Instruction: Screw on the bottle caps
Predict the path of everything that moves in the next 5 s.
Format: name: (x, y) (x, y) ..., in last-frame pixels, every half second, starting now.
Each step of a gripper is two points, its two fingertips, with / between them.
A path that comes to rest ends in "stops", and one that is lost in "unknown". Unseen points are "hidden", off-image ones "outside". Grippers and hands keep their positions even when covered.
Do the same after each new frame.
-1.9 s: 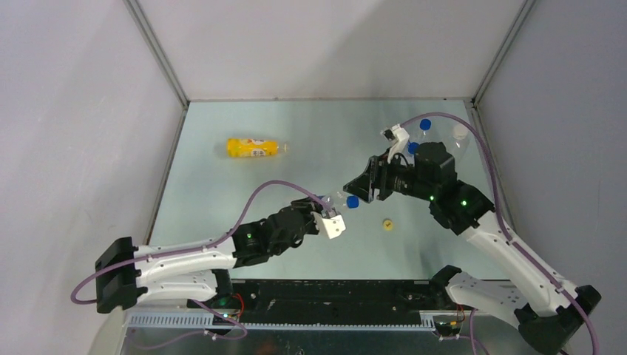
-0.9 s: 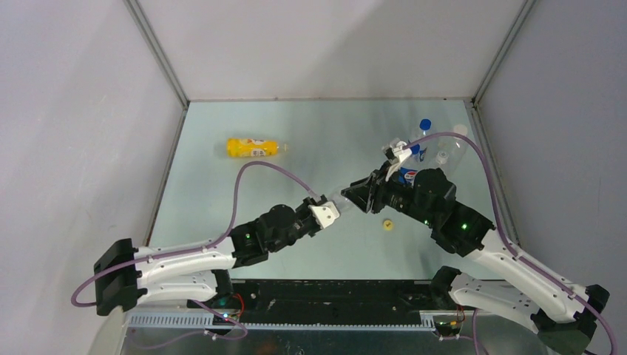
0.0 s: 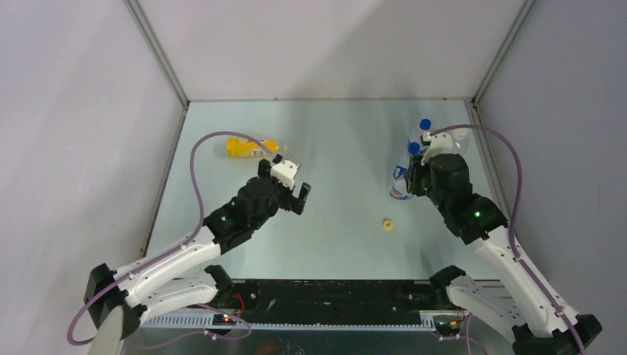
clear bottle with blue cap and label: (404, 182) (417, 185) stops
yellow juice bottle: (256, 148) (256, 148) (256, 148) (256, 148) (256, 148) (256, 148) (256, 148) (256, 148) (258, 149) (259, 149) (274, 167)
robot's left gripper: (282, 174)/(308, 189) (287, 175)/(312, 193) (283, 171)/(307, 192) (275, 164)/(301, 183) (273, 166)/(298, 183) (274, 167)/(299, 185) (274, 168)/(299, 186) (261, 151)/(283, 170) (251, 135)/(263, 158) (254, 136)/(261, 155) (274, 159)/(281, 168)
robot's right gripper: (408, 173)/(417, 171) (421, 170)/(430, 170) (420, 172)/(430, 173) (421, 171)/(430, 172) (420, 171)/(430, 172) (417, 171)/(433, 172) (420, 166)/(446, 166) (425, 169)/(460, 159) (415, 182)/(446, 163) (411, 187)/(440, 166) (400, 192)/(427, 172)

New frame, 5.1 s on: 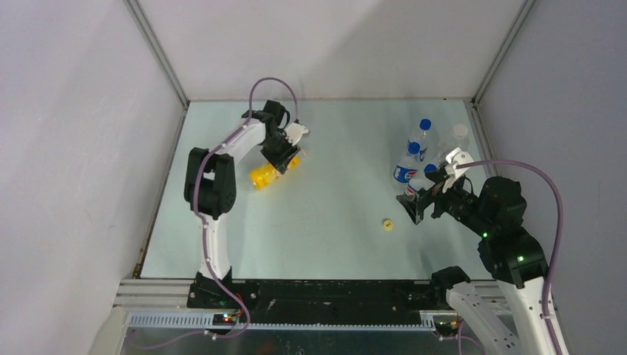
yellow juice bottle: (275, 170) (289, 208) (288, 214) (287, 217) (286, 219) (288, 220) (289, 221) (290, 214) (298, 200) (307, 190) (320, 203)
yellow bottle cap: (388, 225) (388, 225) hidden hidden (385, 226) (376, 227) (371, 228) (370, 228) hidden (367, 190) (361, 201)
robot's left gripper: (277, 165)/(284, 173) (290, 203)/(300, 211) (286, 210)/(300, 217) (282, 212)/(297, 219) (283, 211)/(298, 218) (281, 211)/(301, 219) (279, 211)/(301, 220) (284, 217)/(300, 225) (297, 190)/(308, 198) (304, 186)/(311, 200) (316, 197)/(319, 214)
robot's right gripper: (398, 194)/(424, 173) (375, 212)/(395, 194) (366, 229)/(393, 220) (372, 229)/(396, 226) (373, 224)/(393, 226) (370, 225)/(378, 225) (366, 226)/(375, 226) (366, 227)/(374, 226) (364, 200)/(370, 195) (365, 193)/(367, 183) (361, 206)/(360, 196)

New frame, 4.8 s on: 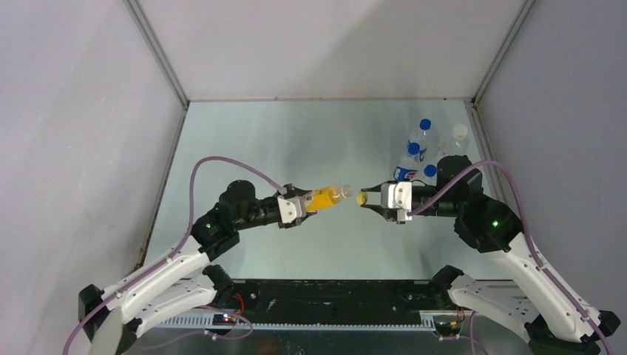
yellow juice bottle: (318, 200) (324, 210) (323, 217) (316, 223) (314, 224) (316, 213) (312, 195) (313, 195) (322, 204) (337, 219) (340, 224)
yellow bottle cap: (362, 198) (360, 207) (356, 213) (352, 220) (349, 221) (346, 207) (344, 190) (345, 186) (346, 196) (360, 212) (364, 217)
robot's left gripper: (313, 195)/(317, 211) (320, 208)/(321, 225) (321, 212)/(320, 229) (316, 222)/(311, 237) (314, 225)/(311, 240) (316, 207)/(318, 224) (314, 185)/(320, 198) (315, 187)/(324, 198) (314, 198)/(321, 212) (332, 215)/(334, 231) (336, 220)/(337, 235)
robot's right gripper: (361, 202)/(361, 191) (360, 212)/(358, 201) (357, 215)/(355, 205) (352, 225)/(349, 215) (349, 228)/(345, 218) (342, 210)/(343, 201) (341, 190)/(348, 188) (344, 183)/(351, 184) (351, 188)/(364, 173) (362, 221)/(362, 200) (362, 225)/(360, 210)

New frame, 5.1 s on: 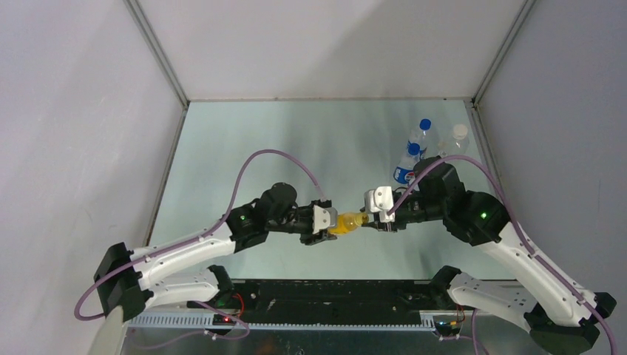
yellow juice bottle: (340, 225) (334, 212) (314, 193) (324, 198) (337, 221) (336, 224) (332, 215) (315, 204) (325, 205) (334, 222) (333, 222)
yellow bottle cap: (364, 218) (359, 207) (347, 192) (345, 192) (357, 214) (356, 219) (352, 211) (344, 200) (345, 200) (353, 217) (352, 216)
robot's left gripper: (336, 220)/(337, 236) (330, 206)/(334, 221) (314, 184)/(321, 195) (321, 196)/(325, 210) (335, 219)/(335, 234) (334, 224)/(333, 240) (327, 216)/(328, 231) (311, 194)/(316, 207) (320, 203)/(323, 218) (329, 219)/(329, 234) (327, 223)/(327, 238)
robot's right gripper: (362, 224)/(360, 212) (355, 210)/(357, 201) (346, 189)/(352, 187) (360, 216)/(363, 194) (358, 227)/(355, 208) (356, 226)/(353, 215) (349, 218)/(348, 209) (343, 199)/(346, 197) (355, 219)/(358, 197) (356, 227)/(353, 208) (351, 225)/(349, 215)

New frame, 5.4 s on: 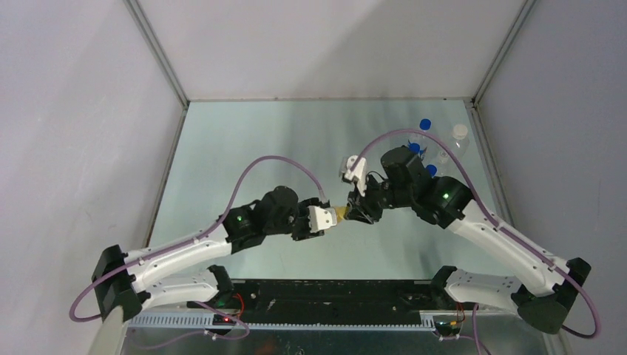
yellow juice bottle: (331, 216) (312, 198) (321, 203) (331, 209) (342, 209) (361, 202) (380, 196) (392, 193) (389, 197) stops
robot's left gripper: (320, 213)/(322, 228) (314, 191)/(319, 202) (314, 188)/(321, 201) (330, 206)/(335, 221) (333, 210)/(337, 225) (327, 194)/(339, 224) (286, 169)/(309, 191) (219, 162)/(251, 169) stops
robot's right gripper: (345, 215)/(347, 207) (349, 200)/(355, 199) (350, 187)/(363, 177) (344, 210)/(350, 189) (344, 208)/(346, 199) (351, 208)/(353, 199) (383, 189)/(389, 182) (393, 180)/(400, 174) (389, 182)/(395, 176) (387, 184)/(396, 176) (385, 186)/(398, 175)

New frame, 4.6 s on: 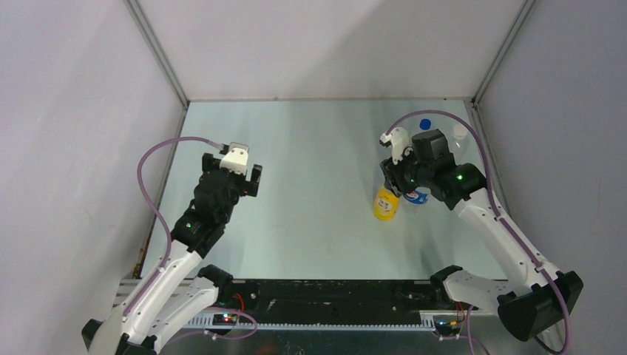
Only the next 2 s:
robot's left gripper: (221, 163)/(253, 170) (221, 163)/(253, 170) (221, 162)/(252, 169) (181, 161)/(219, 163) (159, 185)/(196, 182)
robot's right gripper: (386, 184)/(396, 176) (384, 186)/(398, 174) (393, 175)/(418, 159) (463, 167)/(506, 165) (501, 193)/(540, 204)

